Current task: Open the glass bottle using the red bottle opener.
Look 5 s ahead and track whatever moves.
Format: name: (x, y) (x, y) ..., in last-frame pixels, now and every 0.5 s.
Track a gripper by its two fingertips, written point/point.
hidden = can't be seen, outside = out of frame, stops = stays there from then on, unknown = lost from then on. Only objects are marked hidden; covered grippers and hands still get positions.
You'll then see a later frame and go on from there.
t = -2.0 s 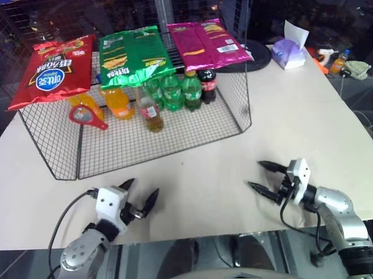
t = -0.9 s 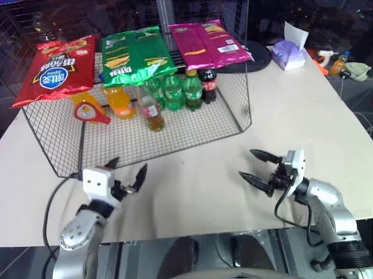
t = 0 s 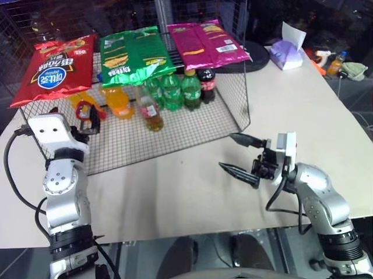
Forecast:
red bottle opener: (89, 112) (90, 113) (90, 112) (103, 114) (140, 124) (175, 139) (197, 149) (198, 150) (224, 144) (229, 136) (228, 135)
left gripper: (57, 107)/(93, 105) (70, 106)/(94, 105) (84, 105)/(90, 105) (99, 108)/(102, 106) (135, 117)/(138, 116) (174, 133)/(179, 134) (198, 142)/(203, 145) (199, 138)/(207, 140) (159, 132)/(175, 139) (126, 107)/(153, 113) (133, 98)/(159, 103)
right gripper: (229, 135)/(219, 163) (230, 135)/(218, 162) (230, 136)/(217, 163) (228, 136)/(216, 162) (224, 134)/(211, 156) (210, 145)/(199, 164) (201, 157)/(193, 171) (199, 159)/(197, 165) (224, 150)/(221, 154) (229, 143)/(225, 146) (229, 141)/(224, 145)

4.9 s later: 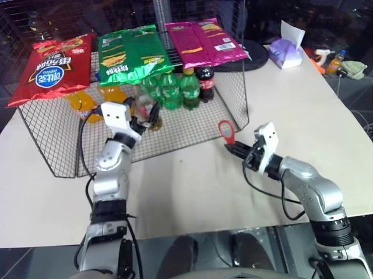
red bottle opener: (228, 135) (228, 134) (229, 133) (230, 128) (234, 117) (234, 116) (233, 118) (230, 119) (229, 120) (229, 118) (228, 117)
glass bottle: (148, 108) (153, 112) (158, 115) (169, 127) (180, 145) (181, 150) stops
red and silver bottle cap: hidden hidden hidden (162, 101) (177, 120) (175, 128) stops
left gripper: (132, 97)/(158, 102) (140, 103)/(166, 107) (149, 109)/(173, 112) (161, 120)/(185, 124) (174, 134)/(198, 144) (173, 133)/(201, 146) (168, 130)/(196, 147) (167, 132)/(191, 152) (167, 130)/(192, 151) (167, 129)/(193, 148) (169, 127)/(191, 144)
right gripper: (228, 141)/(224, 145) (229, 140)/(225, 144) (229, 139)/(225, 143) (230, 135)/(226, 139) (234, 125)/(230, 129) (234, 123)/(230, 127) (233, 125)/(228, 129) (231, 126)/(226, 130) (230, 126)/(226, 130) (230, 124)/(225, 129) (229, 123)/(225, 127)

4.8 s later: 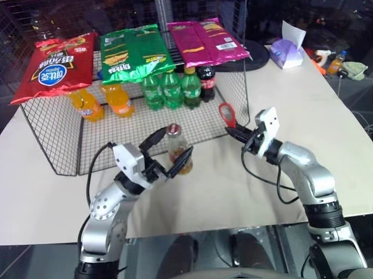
red bottle opener: (228, 117) (228, 116) (215, 116) (194, 120) (190, 124) (189, 124) (189, 124) (189, 123) (188, 122) (186, 121) (181, 120)
red and silver bottle cap: (174, 129) (176, 127) (178, 126) (178, 126) (178, 126) (178, 125) (179, 125) (179, 124) (179, 124) (174, 127) (165, 144)
left gripper: (167, 127)/(193, 146) (171, 128)/(188, 140) (173, 129)/(185, 136) (173, 129)/(185, 136) (173, 129)/(185, 136) (174, 128)/(186, 135) stops
right gripper: (230, 124)/(225, 128) (229, 122)/(225, 127) (217, 121)/(213, 126) (199, 120)/(196, 128) (194, 118)/(197, 128) (192, 118)/(195, 128) (192, 118)/(194, 128) (191, 118)/(194, 127) (192, 115)/(195, 124) (190, 110)/(193, 119) (185, 108)/(188, 117)

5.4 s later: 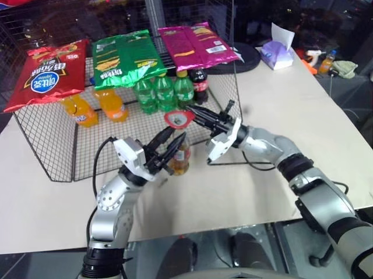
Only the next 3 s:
red bottle opener: (182, 119) (193, 99) (194, 101) (194, 108) (202, 131) (215, 147) (220, 148)
red and silver bottle cap: (163, 182) (147, 198) (147, 198) (147, 198) hidden hidden (148, 197)
left gripper: (174, 126)/(186, 132) (170, 128)/(182, 134) (166, 130)/(180, 138) (160, 135)/(186, 150) (161, 143)/(186, 158) (161, 152)/(182, 169) (138, 160)/(161, 176)
right gripper: (186, 106)/(189, 116) (197, 93)/(198, 105) (198, 96)/(199, 108) (197, 104)/(198, 114) (206, 131)/(204, 138) (223, 147)/(214, 159) (247, 150)/(235, 167)

